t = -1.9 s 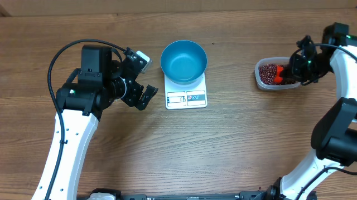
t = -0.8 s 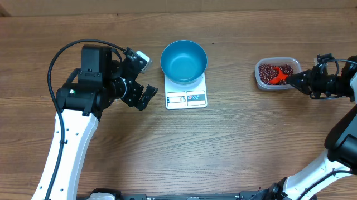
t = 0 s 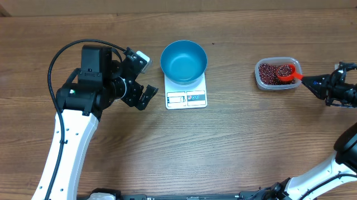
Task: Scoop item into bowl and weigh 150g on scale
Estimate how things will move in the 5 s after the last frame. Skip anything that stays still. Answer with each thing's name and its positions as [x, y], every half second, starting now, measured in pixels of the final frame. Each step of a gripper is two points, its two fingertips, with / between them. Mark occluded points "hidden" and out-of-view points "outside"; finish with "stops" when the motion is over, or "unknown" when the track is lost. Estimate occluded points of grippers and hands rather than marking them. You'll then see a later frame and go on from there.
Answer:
orange-red measuring scoop: [288, 73] [282, 68] [251, 65] [228, 58] [206, 56] hidden hidden hidden [209, 43] [265, 45] [283, 66]
robot's right gripper: [301, 77]/[301, 77] [295, 74]/[295, 74] [265, 70]/[265, 70] [242, 61]/[242, 61] [220, 58]/[220, 58] [201, 60]/[201, 60] [195, 60]/[195, 60] [194, 59]/[194, 59] [207, 51]/[207, 51] [279, 47]/[279, 47] [289, 70]/[289, 70]

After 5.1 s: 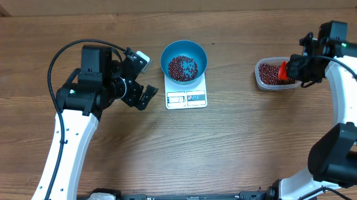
orange-red measuring scoop: [284, 71] [278, 74] [275, 75] [279, 74] [285, 68] [282, 61] [250, 57] [200, 56] hidden hidden hidden
robot's right gripper: [288, 71]/[288, 71] [278, 76]/[278, 76] [273, 78]/[273, 78] [287, 79]/[287, 79] [295, 73]/[295, 73] [293, 68]/[293, 68] [262, 64]/[262, 64] [213, 62]/[213, 62] [196, 60]/[196, 60] [193, 60]/[193, 60] [193, 60]/[193, 60]

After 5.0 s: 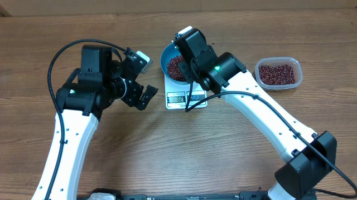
orange-red measuring scoop: hidden [213, 38] [283, 43] [283, 68] [278, 74] [271, 73] [272, 74] [266, 66] [260, 58] [253, 49] [214, 54]
robot's right gripper: [193, 60]/[193, 60] [224, 47]/[224, 47] [289, 53]/[289, 53] [286, 71]/[286, 71] [278, 76]/[278, 76] [269, 76]/[269, 76] [278, 75]/[278, 75] [291, 74]/[291, 74] [290, 67]/[290, 67] [265, 57]/[265, 57] [222, 58]/[222, 58]

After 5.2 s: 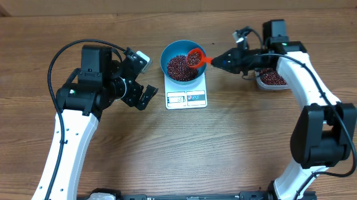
orange-red measuring scoop: [199, 58] [191, 61] [200, 55] [210, 49] [220, 43] [272, 56] [292, 70] [288, 78] [282, 78] [277, 77] [275, 77]
robot's right gripper: [211, 62]/[211, 62] [197, 65]/[197, 65] [194, 66]/[194, 66] [195, 65]/[195, 65] [230, 52]/[230, 52] [297, 61]/[297, 61] [293, 73]/[293, 73] [287, 76]/[287, 76] [274, 77]/[274, 77] stops

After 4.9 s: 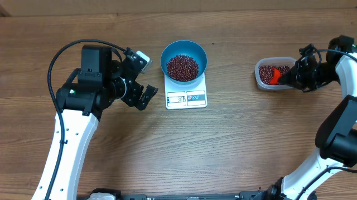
orange-red measuring scoop: [276, 77] [275, 76] [279, 75] [280, 71] [277, 67] [254, 60] [217, 59] [198, 57] [194, 53] [195, 52] hidden
robot's right gripper: [278, 78]/[278, 78] [277, 78]/[277, 78] [291, 76]/[291, 77] [291, 75]/[291, 75] [289, 72]/[289, 72] [267, 65]/[267, 65] [230, 63]/[230, 63] [207, 63]/[208, 63] [202, 57]/[202, 57] stops

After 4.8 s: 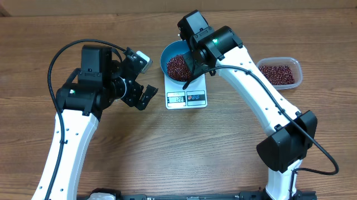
orange-red measuring scoop: hidden [193, 50] [202, 43] [248, 41] [281, 52] [286, 64] [281, 74] [278, 76] [277, 76] [276, 77] [272, 77]
robot's right gripper: [200, 60]/[200, 60] [200, 60]/[200, 60] [210, 51]/[210, 51] [255, 49]/[255, 49] [293, 56]/[293, 56] [290, 67]/[290, 67] [284, 76]/[284, 76] [282, 77]/[282, 77] [282, 77]/[282, 77] [279, 80]/[279, 80] [271, 80]/[271, 80]

